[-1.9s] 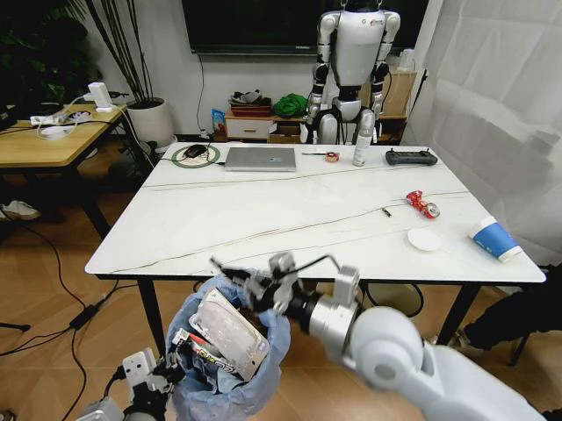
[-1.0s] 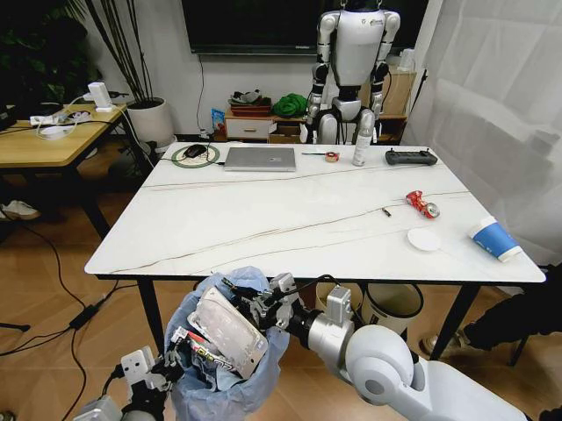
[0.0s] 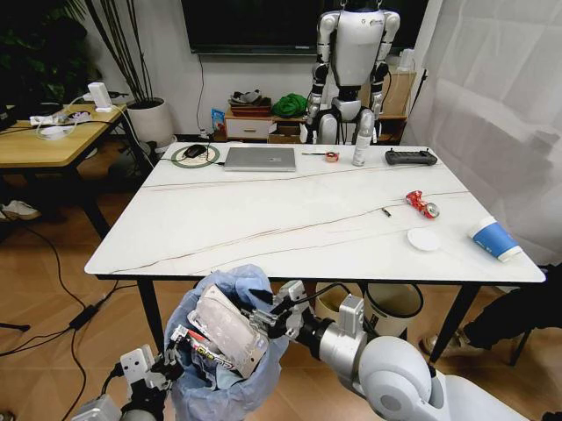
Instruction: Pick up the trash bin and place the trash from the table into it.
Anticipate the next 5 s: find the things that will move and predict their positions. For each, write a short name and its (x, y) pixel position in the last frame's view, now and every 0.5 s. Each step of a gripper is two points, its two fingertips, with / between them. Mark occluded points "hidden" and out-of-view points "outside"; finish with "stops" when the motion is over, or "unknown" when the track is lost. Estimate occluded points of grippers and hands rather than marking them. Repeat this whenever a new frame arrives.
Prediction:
trash bin with blue liner: (227, 346) (228, 346) (235, 348) (239, 349) (242, 350) (244, 351) (245, 351) (246, 352) (247, 354) (248, 356) (242, 358)
small black battery: (386, 212) (386, 212) (386, 212) (384, 212) (381, 212) (376, 212) (366, 212) (354, 212) (336, 212) (316, 212) (315, 212)
round white lid: (424, 239) (424, 239) (424, 239) (421, 239) (418, 239) (412, 239) (400, 239) (387, 239) (367, 239) (344, 239) (342, 239)
crushed red can: (422, 204) (422, 204) (422, 204) (420, 204) (417, 204) (412, 204) (402, 204) (390, 204) (373, 204) (353, 204) (352, 204)
blue paper cup: (494, 239) (494, 239) (494, 239) (491, 239) (488, 239) (482, 239) (470, 239) (456, 239) (436, 239) (412, 239) (410, 239)
robot's left gripper: (176, 337)/(176, 337) (179, 336)/(179, 336) (185, 335)/(185, 335) (193, 337)/(193, 337) (193, 337)/(193, 337) (195, 337)/(195, 337) (196, 338)/(196, 338) (196, 338)/(196, 338) (198, 340)/(198, 340) (199, 342)/(199, 342) (193, 348)/(194, 348)
robot's right gripper: (250, 296)/(238, 304) (295, 238)/(266, 247) (392, 220)/(361, 219) (421, 251)/(388, 248) (423, 255)/(390, 250) (424, 257)/(391, 252) (423, 257)/(391, 251) (422, 256)/(390, 251) (420, 255)/(388, 250) (418, 251)/(386, 247) (393, 220)/(359, 223)

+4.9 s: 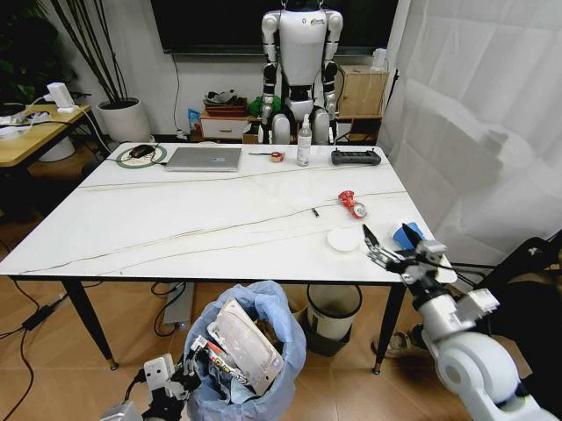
trash bin with blue liner: (245, 358) (231, 358) (231, 357) (232, 356) (232, 355) (233, 354) (233, 352) stops
small black battery: (315, 212) (315, 212) (315, 212) (315, 212) (315, 212) (315, 212) (313, 212) (310, 209) (296, 201) (271, 239) (245, 276)
robot's left gripper: (196, 347)/(196, 346) (181, 351)/(181, 351) (180, 351)/(180, 351) (181, 351)/(181, 351) (181, 349)/(181, 349) (181, 348)/(181, 347) (181, 347)/(182, 347) (181, 345)/(182, 345) (182, 344)/(183, 344) stops
robot's right gripper: (402, 227)/(369, 230) (355, 198)/(327, 200) (336, 195)/(310, 199) (325, 206)/(300, 211) (321, 209)/(297, 214) (319, 212)/(302, 216) (314, 214)/(310, 215) (312, 216)/(312, 216) (301, 197)/(301, 197) (242, 279)/(242, 280) (244, 294)/(244, 294)

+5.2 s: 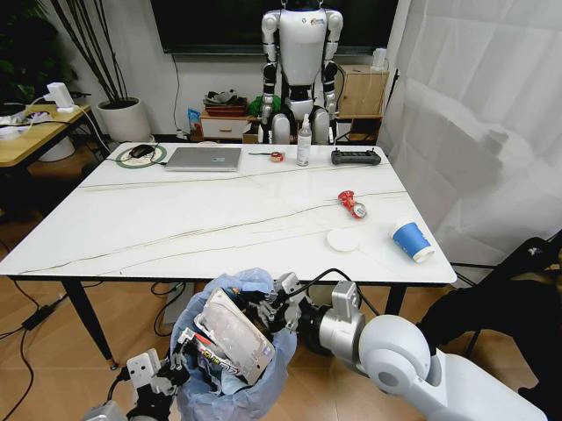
round white lid: (342, 239) (342, 239) (342, 239) (342, 239) (342, 239) (338, 237) (332, 235) (316, 244) (285, 270) (255, 296) (236, 311)
robot's right gripper: (245, 296)/(244, 297) (261, 268)/(243, 281) (322, 219)/(294, 232) (337, 228)/(310, 240) (335, 234)/(310, 245) (332, 241)/(322, 245) (327, 245)/(327, 245) (281, 235)/(281, 235) (214, 301)/(214, 301) (223, 323)/(223, 323) (229, 319)/(225, 323)

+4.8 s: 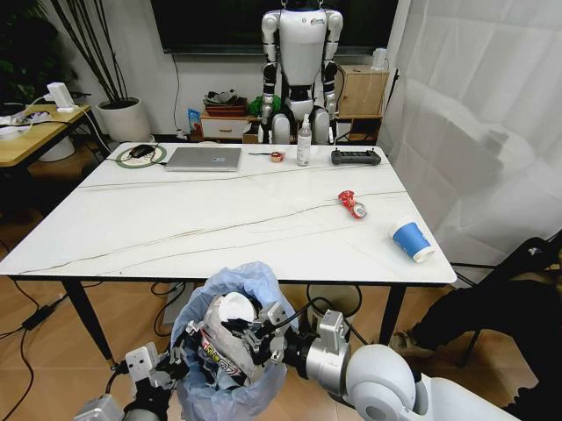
crushed red can: (352, 204) (352, 204) (352, 204) (352, 204) (352, 204) (352, 204) (352, 204) (352, 204) (351, 203) (336, 205) (271, 236)
robot's right gripper: (227, 324)/(227, 324) (236, 309)/(221, 323) (267, 238)/(236, 255) (315, 192)/(286, 198) (348, 202)/(322, 206) (367, 204)/(341, 209) (372, 209)/(347, 212) (371, 210)/(346, 213) (363, 211)/(351, 213) (358, 203)/(347, 204) (281, 192)/(269, 197)

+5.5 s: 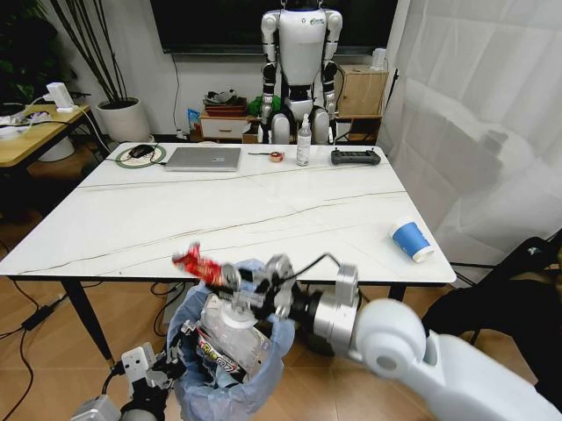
crushed red can: (205, 268) (198, 305) (206, 328) (215, 373) (216, 372) (217, 369) stops
blue paper cup: (410, 239) (410, 239) (410, 239) (410, 239) hidden (410, 239) (410, 239) (409, 238) (407, 236) (401, 230) (399, 227)
robot's right gripper: (227, 276)/(214, 288) (217, 311)/(203, 324) (228, 310)/(206, 332) (255, 259)/(224, 280) (349, 209)/(319, 217) (383, 209)/(353, 216) (419, 216)/(386, 222) (425, 238)/(393, 241) (422, 241)/(392, 244) (419, 240)/(389, 243) (422, 236)/(392, 239)

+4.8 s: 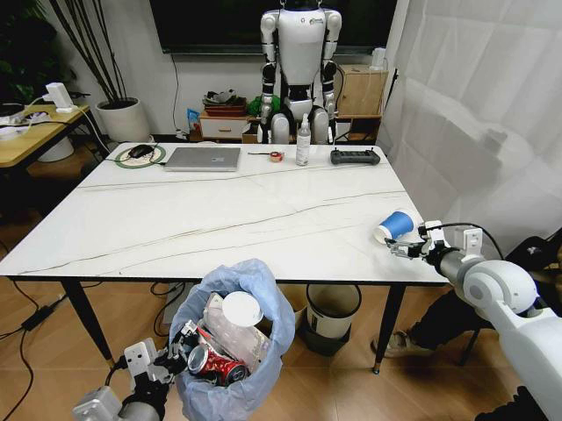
trash bin with blue liner: (233, 341) (234, 341) (232, 341) (234, 340) (234, 341) (234, 341) (235, 343) (233, 342) (220, 343) (193, 346) (180, 346)
round white lid: (241, 310) (242, 310) (241, 310) (242, 309) (242, 309) (243, 310) (245, 311) (243, 310) (231, 312) (207, 315) (196, 314)
crushed red can: (217, 365) (217, 366) (215, 365) (217, 365) (218, 365) (218, 366) (219, 367) (218, 367) (204, 368) (178, 371) (166, 371)
blue paper cup: (397, 225) (401, 229) (398, 225) (393, 222) (385, 215) (369, 206) (353, 200) (338, 196) (322, 193) (308, 193) (299, 194)
robot's left gripper: (182, 331)/(182, 331) (182, 332)/(182, 332) (181, 332)/(181, 331) (182, 331)/(182, 331) (182, 332)/(183, 332) (183, 332)/(184, 332) (184, 332)/(184, 332) (181, 333)/(182, 333) (180, 332)/(180, 332) (133, 339)/(134, 339) (130, 338)/(130, 337)
robot's right gripper: (419, 237)/(388, 240) (435, 236)/(404, 238) (432, 239)/(401, 241) (429, 235)/(399, 237) (420, 225)/(390, 226) (428, 223)/(398, 222) (414, 214)/(384, 212) (402, 212)/(372, 209) (401, 213)/(371, 210) (362, 195)/(333, 194) (318, 195)/(291, 195)

